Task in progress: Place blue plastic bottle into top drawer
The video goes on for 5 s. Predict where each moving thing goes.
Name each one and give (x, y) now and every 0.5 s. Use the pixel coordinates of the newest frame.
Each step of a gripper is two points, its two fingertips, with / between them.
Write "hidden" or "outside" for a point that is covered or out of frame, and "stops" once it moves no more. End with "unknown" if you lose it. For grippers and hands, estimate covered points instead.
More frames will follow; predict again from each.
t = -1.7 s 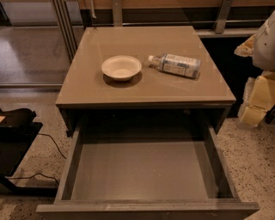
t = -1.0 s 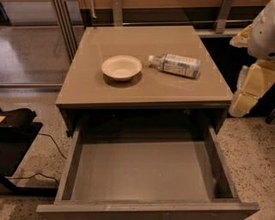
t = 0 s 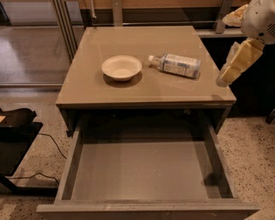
robot gripper: (220, 83)/(223, 21) (214, 82)/(218, 21) (204, 80)/(209, 27) (193, 77)/(199, 32) (186, 78)/(194, 40) (183, 80)/(191, 47) (181, 77)/(187, 52) (179, 73)/(182, 58) stops

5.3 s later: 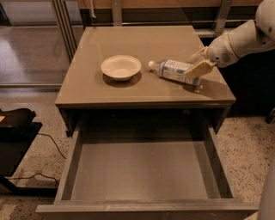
blue-labelled plastic bottle: (177, 72) (187, 78) (199, 91) (199, 120) (188, 149) (181, 149) (174, 151) (167, 154) (162, 157) stops
robot gripper: (184, 76)/(187, 61) (196, 85)/(199, 67) (210, 101)/(213, 79) (210, 131)/(213, 109) (197, 160)/(200, 138) (189, 159)/(191, 138) (181, 159)/(183, 140) (174, 162)/(176, 144) (169, 165)/(172, 147) stops

